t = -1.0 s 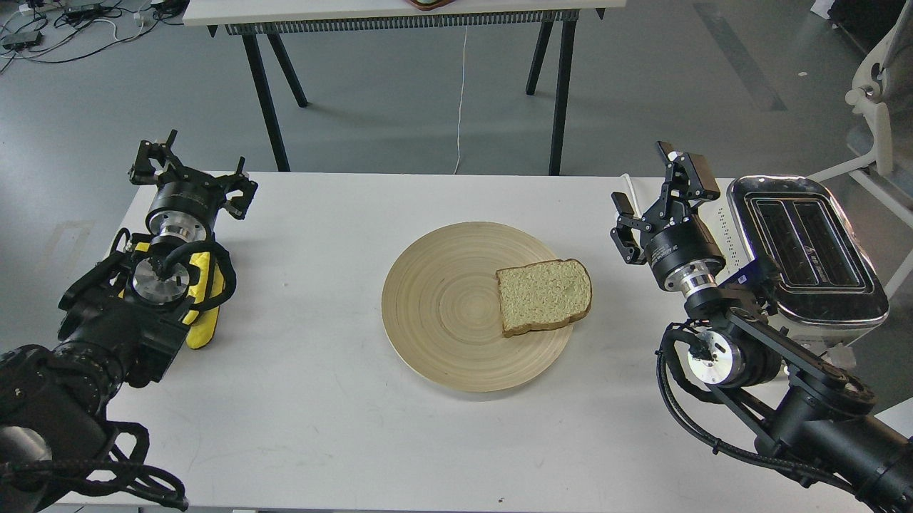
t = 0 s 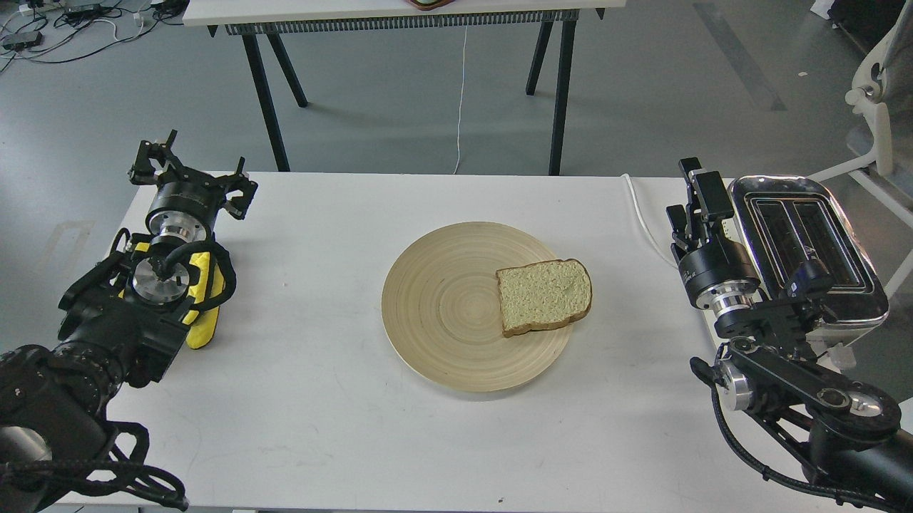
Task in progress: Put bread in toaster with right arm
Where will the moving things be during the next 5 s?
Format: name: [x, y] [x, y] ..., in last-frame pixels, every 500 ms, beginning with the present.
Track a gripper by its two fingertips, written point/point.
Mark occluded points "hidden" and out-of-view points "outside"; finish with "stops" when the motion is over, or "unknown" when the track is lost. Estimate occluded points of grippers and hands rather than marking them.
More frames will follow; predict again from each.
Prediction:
slice of bread: [544, 296] [544, 296] [544, 296] [541, 296] [544, 282] [597, 197] [815, 124] [852, 182] [846, 219] [820, 232] [793, 238]
robot's right gripper: [685, 168]/[674, 209] [629, 230]/[635, 264] [590, 269]/[599, 291] [585, 288]/[588, 294] [586, 285]/[587, 287] [657, 158]/[657, 158] outside outside outside [871, 202]/[900, 231] [870, 120]/[869, 165]

